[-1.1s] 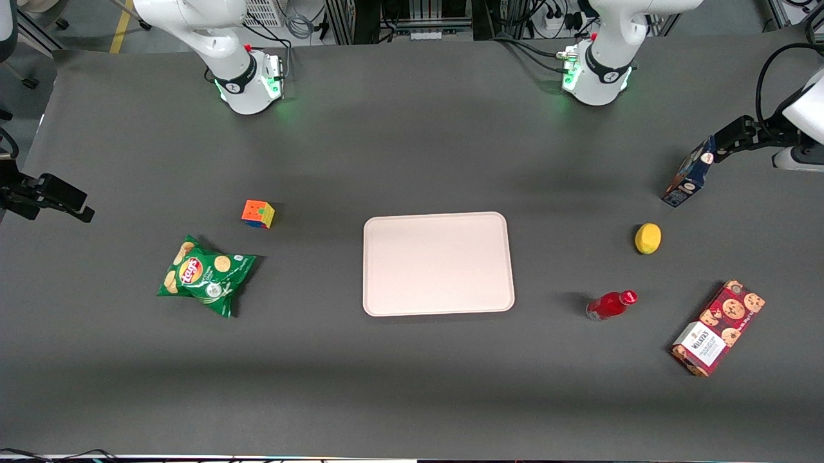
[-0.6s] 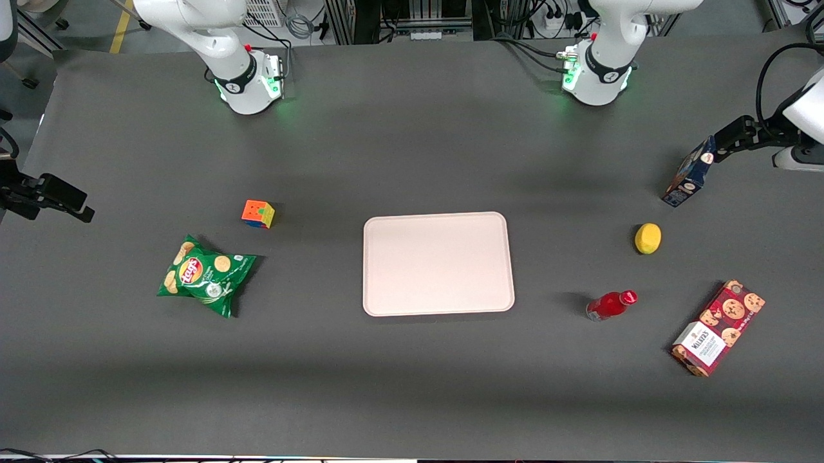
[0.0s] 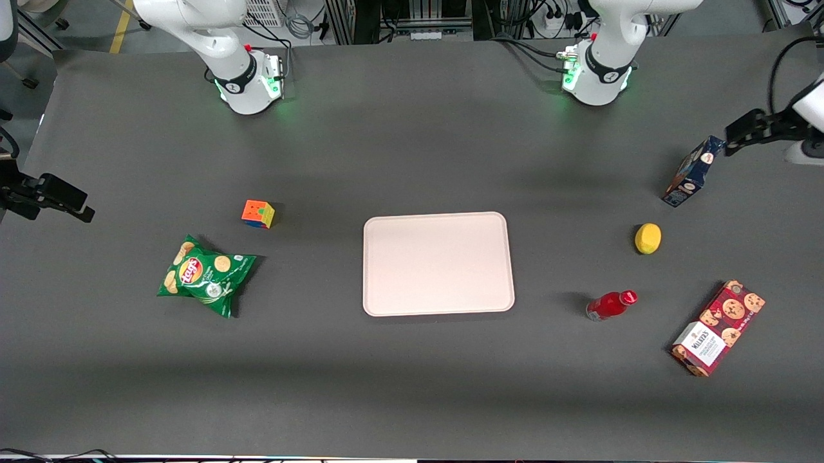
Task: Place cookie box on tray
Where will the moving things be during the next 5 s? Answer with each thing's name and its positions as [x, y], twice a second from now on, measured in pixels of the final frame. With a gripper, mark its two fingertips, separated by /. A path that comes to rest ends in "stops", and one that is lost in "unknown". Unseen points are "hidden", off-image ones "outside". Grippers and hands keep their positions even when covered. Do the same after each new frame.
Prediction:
blue cookie box: [693, 171] [693, 171] [693, 171] [693, 171] [693, 174] [704, 180] [725, 139] hidden hidden hidden [500, 251]
right gripper: [726, 131]/[725, 153] [755, 106]/[751, 126] [730, 117]/[738, 137] [699, 144]/[727, 167] [694, 157]/[717, 175] [703, 161]/[721, 175] [720, 106]/[735, 121] [621, 135]/[633, 148] [488, 243]/[501, 250] [492, 257]/[507, 260] [512, 236]/[520, 250]

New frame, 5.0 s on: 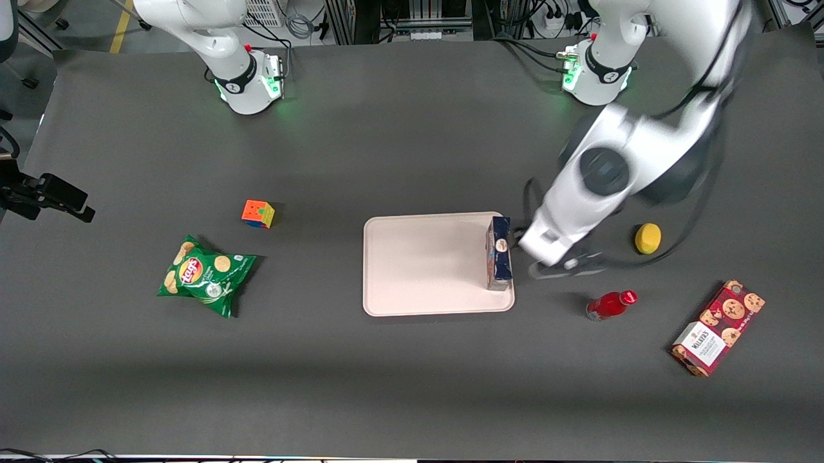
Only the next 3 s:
right gripper: [512, 235]/[520, 250] [656, 134]/[660, 155] [731, 99]/[728, 122] [720, 98]/[717, 122] [716, 98]/[714, 123] [704, 100]/[702, 127] [703, 105]/[702, 132]

